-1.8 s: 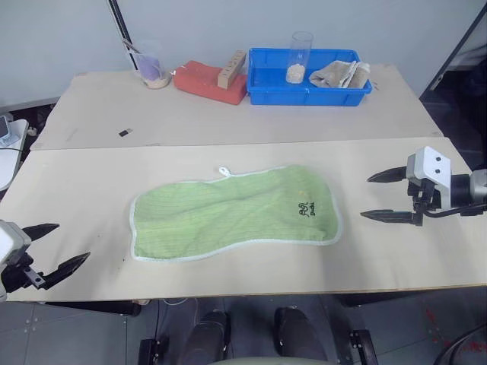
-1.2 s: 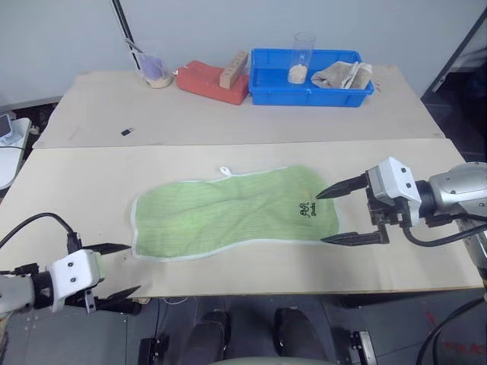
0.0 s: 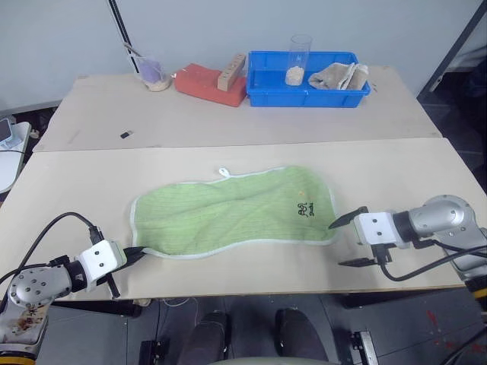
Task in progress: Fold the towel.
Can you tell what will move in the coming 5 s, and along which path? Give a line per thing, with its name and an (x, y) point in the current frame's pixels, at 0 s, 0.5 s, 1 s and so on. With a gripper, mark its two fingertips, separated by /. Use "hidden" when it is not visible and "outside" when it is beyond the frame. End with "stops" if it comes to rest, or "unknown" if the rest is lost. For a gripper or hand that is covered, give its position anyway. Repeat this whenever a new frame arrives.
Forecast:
green towel with white trim: (234, 213) (235, 214) (238, 186) (247, 120) (250, 168) (249, 212) (249, 207) (250, 204) stops
left gripper: (147, 247)/(146, 253) (142, 249)/(142, 255) (140, 189)/(142, 194) (131, 95)/(132, 99) (130, 186)/(132, 191) (138, 228)/(141, 233) (150, 196)/(153, 199) (158, 183)/(161, 185) (146, 171)/(159, 190) (195, 181)/(200, 216) (219, 190)/(221, 229)
right gripper: (328, 228)/(338, 264) (335, 234)/(337, 250) (351, 187)/(349, 191) (377, 100)/(376, 103) (376, 182)/(374, 187) (367, 219)/(364, 224) (357, 197)/(356, 200) (348, 186)/(348, 188) (367, 163)/(350, 178) (361, 197)/(361, 207) (345, 206)/(349, 213)

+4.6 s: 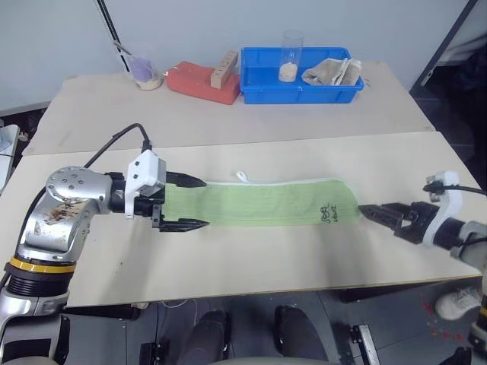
green towel with white trim: (250, 203) (250, 203) (255, 203) (265, 202) (248, 204) (242, 205) (241, 205) (241, 205) (241, 205) (246, 204) (267, 199)
left gripper: (208, 184)/(210, 223) (222, 191)/(224, 231) (222, 191)/(226, 231) (219, 188)/(224, 228) (210, 190)/(217, 232) (208, 190)/(218, 231) (193, 189)/(209, 221) (153, 199)/(181, 208) (163, 216)/(184, 207) (185, 205)/(189, 203) (248, 184)/(255, 185)
right gripper: (358, 207)/(363, 215) (342, 206)/(346, 212) (348, 195)/(350, 200) (363, 185)/(366, 191) (294, 199)/(294, 202) (259, 212)/(260, 214) (261, 199)/(251, 213) (273, 188)/(265, 209) (267, 180)/(261, 216) (278, 176)/(273, 214) (323, 181)/(317, 217)

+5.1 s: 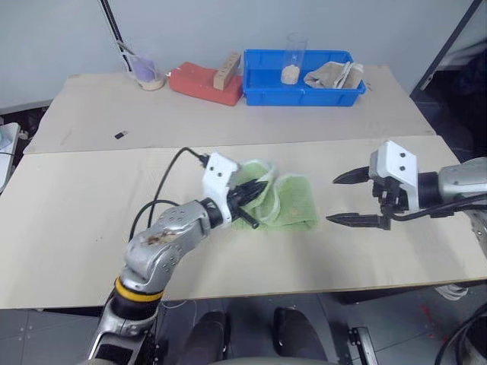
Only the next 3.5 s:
green towel with white trim: (272, 198) (278, 202) (278, 202) (278, 202) (273, 202) (295, 167) (304, 166) (304, 166)
left gripper: (260, 179)/(268, 182) (306, 192)/(311, 198) (292, 169)/(310, 202) (214, 192)/(215, 236) (208, 194)/(207, 242) (213, 173)/(217, 219) (202, 169)/(211, 210) (138, 175)/(161, 205)
right gripper: (333, 182)/(326, 217) (343, 187)/(333, 224) (337, 161)/(319, 194) (315, 177)/(292, 191) (288, 200)/(285, 197) (313, 160)/(310, 156) (327, 159)/(321, 161) (348, 143)/(328, 167)

